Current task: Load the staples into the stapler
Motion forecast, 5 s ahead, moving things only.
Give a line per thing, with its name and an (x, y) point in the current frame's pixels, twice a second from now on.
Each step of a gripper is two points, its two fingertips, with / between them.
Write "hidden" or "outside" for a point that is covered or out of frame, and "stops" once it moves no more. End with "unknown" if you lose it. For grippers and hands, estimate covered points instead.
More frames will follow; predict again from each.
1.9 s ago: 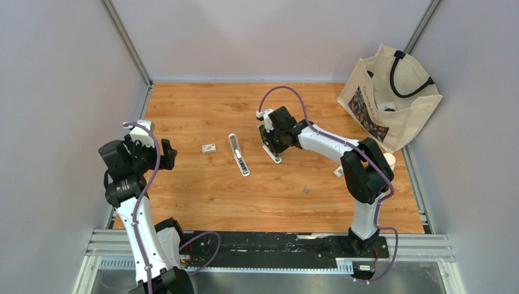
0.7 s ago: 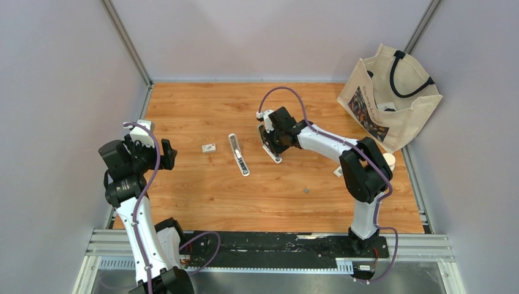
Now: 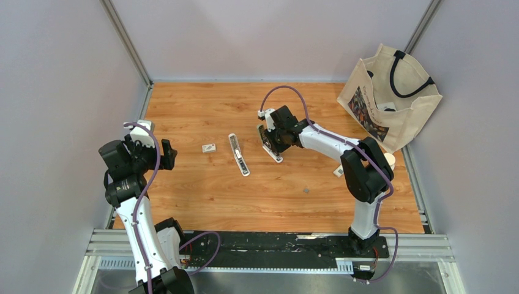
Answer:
robot's right gripper: (274, 150)/(275, 149) (274, 150)/(276, 149) (274, 150)/(276, 149) (274, 150)/(276, 149) (274, 151)/(276, 150) (274, 152)/(277, 150) (280, 151)/(284, 146) (306, 188)/(311, 181) (304, 193)/(308, 186) stops

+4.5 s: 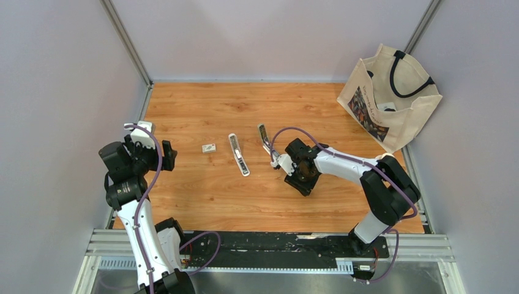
robot's right gripper: (304, 195)/(307, 189) (302, 195)/(305, 189) (302, 195)/(305, 189) (302, 194)/(304, 187) (301, 192)/(303, 187) (301, 192)/(303, 186) (301, 193)/(302, 186) (301, 195)/(303, 188) (302, 194)/(303, 189) (303, 192)/(303, 190) (299, 186)/(299, 184)

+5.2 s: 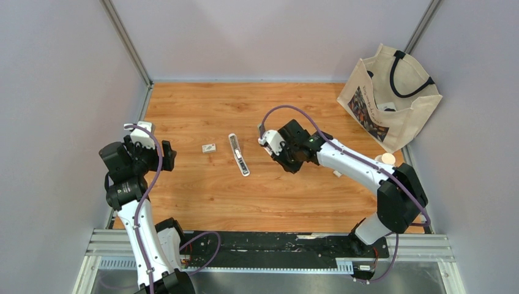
robot's right gripper: (286, 170)/(287, 168) (256, 165)/(257, 163) (244, 165)/(246, 163) (241, 162)/(243, 161) (241, 162)/(243, 161) (241, 163)/(243, 162) (242, 163)/(244, 162) (243, 163)/(245, 161) (243, 163)/(245, 161) (242, 164)/(246, 161) (244, 161)/(251, 154)

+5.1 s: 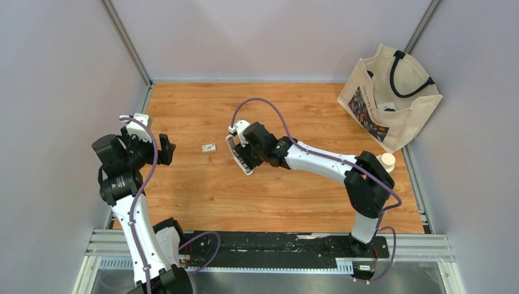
robot's left gripper: (151, 140)/(174, 144) (188, 120)/(206, 127) (206, 120)/(222, 125) (214, 124)/(230, 129) (222, 128)/(232, 131) (228, 132)/(232, 134) (230, 137)/(234, 138) (235, 141)/(239, 142) (224, 133)/(230, 135) (219, 129)/(226, 131) (231, 105)/(240, 108)
robot's right gripper: (246, 162)/(253, 154) (247, 172)/(253, 164) (246, 173)/(251, 167) (247, 171)/(250, 167) (247, 171)/(250, 167) (247, 170)/(251, 166) (248, 169)/(251, 165) (248, 168)/(251, 165) (247, 169)/(251, 165) (252, 169)/(256, 163) (271, 152)/(277, 145)

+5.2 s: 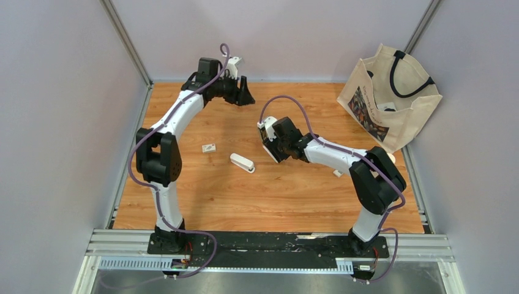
robot's left gripper: (247, 98)/(256, 102) (257, 107)/(266, 110) (259, 111)/(267, 114) (259, 114)/(267, 116) (262, 121)/(271, 124) (265, 134)/(274, 134) (265, 132)/(274, 132) (264, 128)/(272, 127) (265, 130)/(273, 128) (257, 125)/(265, 124) (235, 116)/(245, 116)

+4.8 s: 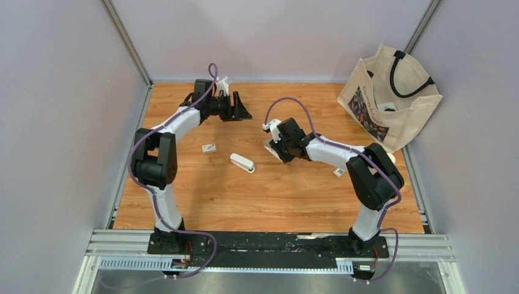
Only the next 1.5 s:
robot's left gripper: (244, 119)/(253, 117) (226, 117)/(237, 118) (174, 123)/(194, 131) (142, 153)/(172, 161)
robot's right gripper: (281, 158)/(284, 155) (287, 156)/(294, 148) (318, 144)/(341, 126) (353, 138)/(386, 130)

